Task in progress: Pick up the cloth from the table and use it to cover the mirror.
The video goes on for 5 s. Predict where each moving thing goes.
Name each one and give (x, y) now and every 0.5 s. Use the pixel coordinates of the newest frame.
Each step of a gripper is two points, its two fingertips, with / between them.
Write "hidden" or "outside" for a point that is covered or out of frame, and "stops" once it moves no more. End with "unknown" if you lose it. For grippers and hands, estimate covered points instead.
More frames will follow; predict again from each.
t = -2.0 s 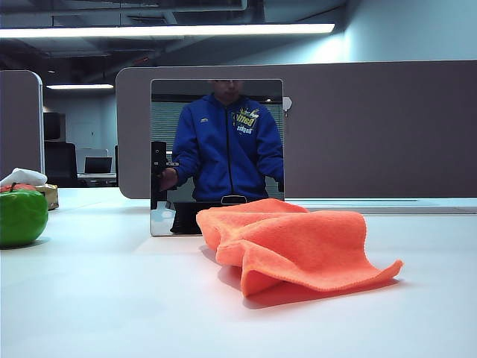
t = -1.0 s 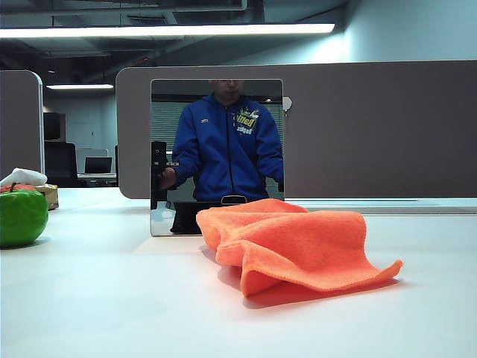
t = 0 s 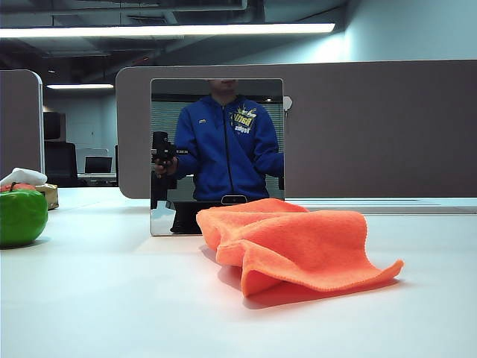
orange cloth: (291, 248) (291, 248) (291, 248) (291, 248) (291, 248) (291, 248) (291, 248) (291, 248) (288, 247) (282, 239) (272, 218)
robot's left gripper: outside outside (27, 17)/(28, 16) (71, 29)/(72, 28) (94, 40)/(94, 39) (94, 41)/(94, 41) (94, 42)/(94, 41) (91, 52)/(91, 51) (91, 52)/(91, 51) (91, 53)/(91, 52) (90, 56)/(90, 55)
robot's right gripper: outside outside (462, 40)/(463, 41) (404, 62)/(405, 63) (371, 84)/(372, 84) (286, 177)/(305, 180) (286, 196)/(308, 197) (280, 209)/(302, 209) (288, 217)/(289, 217) (267, 197)/(268, 197) (248, 123)/(248, 124)

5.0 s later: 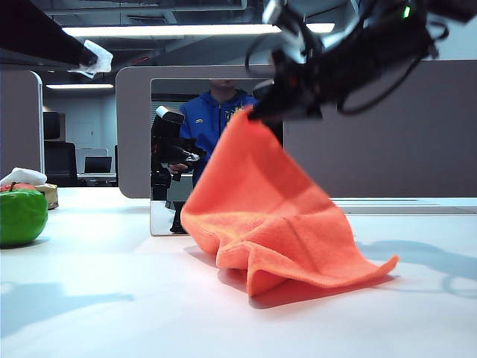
orange cloth: (271, 217) (248, 145) (211, 175) (242, 199) (229, 201) (216, 195) (156, 193) (143, 179) (153, 164) (183, 155) (199, 163)
robot's left gripper: (90, 56)/(90, 56) (91, 50)/(92, 49) (96, 43)/(95, 7) outside outside (106, 2)/outside (105, 46)/(106, 10) (101, 49)/(105, 38) (106, 60)/(113, 52) (106, 66)/(116, 61) (97, 71)/(113, 67)
robot's right gripper: (247, 116)/(247, 117) outside outside outside (134, 26)/(136, 27) (103, 5)/(105, 6) outside outside outside outside outside

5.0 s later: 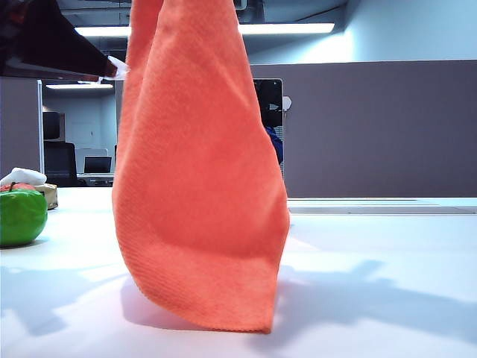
orange cloth: (200, 164) (209, 147) (208, 155) (209, 169) (208, 175) (196, 174) (208, 171) (227, 166) (230, 165) (233, 163) (236, 161)
robot's left gripper: (97, 71)/(113, 67) (145, 51)/(138, 26) (149, 73)/(133, 44) (135, 103)/(155, 104) (132, 97)/(153, 99) (146, 138)/(160, 137) (144, 142)/(159, 144) (141, 130)/(157, 134) (134, 131)/(152, 137) (132, 134)/(145, 138) (129, 132)/(147, 138)

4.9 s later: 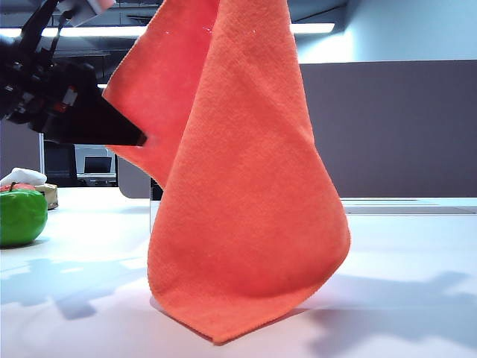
orange cloth: (236, 162) (237, 160) (241, 157) (239, 151) (228, 122) (220, 101) (210, 104) (210, 109) (212, 125) (209, 131) (210, 141)
robot's left gripper: (129, 133)/(147, 138) (128, 132)/(146, 138) (124, 129)/(143, 135) (125, 118)/(144, 122) (134, 65)/(135, 65) (113, 25)/(114, 25) outside (129, 48)/(130, 48) (127, 53)/(128, 53) (126, 63)/(127, 63) (135, 66)/(136, 66)
robot's right gripper: outside outside outside outside outside outside outside outside (301, 11)/(302, 10) (299, 26)/(300, 26) (309, 25)/(310, 25)

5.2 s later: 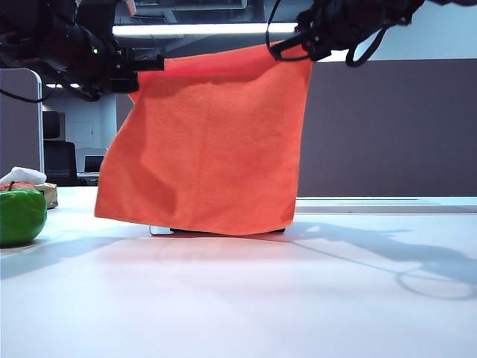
orange cloth: (210, 145) (211, 145) (215, 144) (215, 145) (215, 146) (215, 145) (212, 144) (213, 144) (219, 142) stops
robot's left gripper: (137, 82)/(138, 82) (133, 78)/(134, 78) (118, 78)/(145, 79) (109, 72)/(137, 73) (107, 75)/(139, 76) (107, 64)/(141, 66) (117, 68)/(145, 69) (121, 104)/(149, 107) (116, 126)/(144, 130) (112, 134)/(141, 139) (89, 111)/(121, 116)
robot's right gripper: (304, 41)/(305, 41) (305, 47)/(306, 46) (306, 47)/(307, 47) (302, 67)/(303, 66) (301, 53)/(302, 53) (301, 70)/(302, 70) (301, 70)/(302, 70) (316, 87)/(322, 84) (313, 106)/(327, 99) (313, 112)/(328, 104) (313, 82)/(328, 75)

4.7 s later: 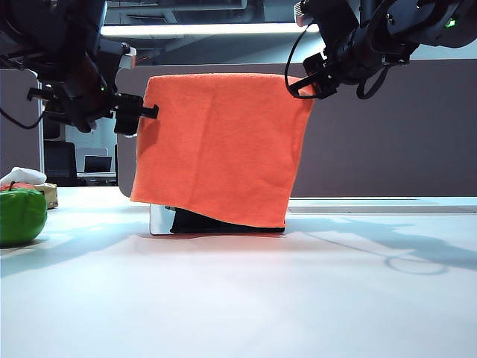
robot's left gripper: (99, 127)/(130, 133) (88, 96)/(120, 100) (154, 59)/(170, 58) (175, 43)/(176, 43) (177, 22)/(178, 22) (177, 24)/(178, 24) (180, 39)/(181, 39) (111, 9)/(112, 9) outside outside outside
robot's right gripper: (313, 89)/(328, 82) (313, 84)/(328, 77) (307, 112)/(321, 105) (306, 124)/(320, 116) (313, 94)/(333, 84) (317, 94)/(336, 85) (307, 149)/(346, 126) (367, 23)/(407, 10) outside outside outside

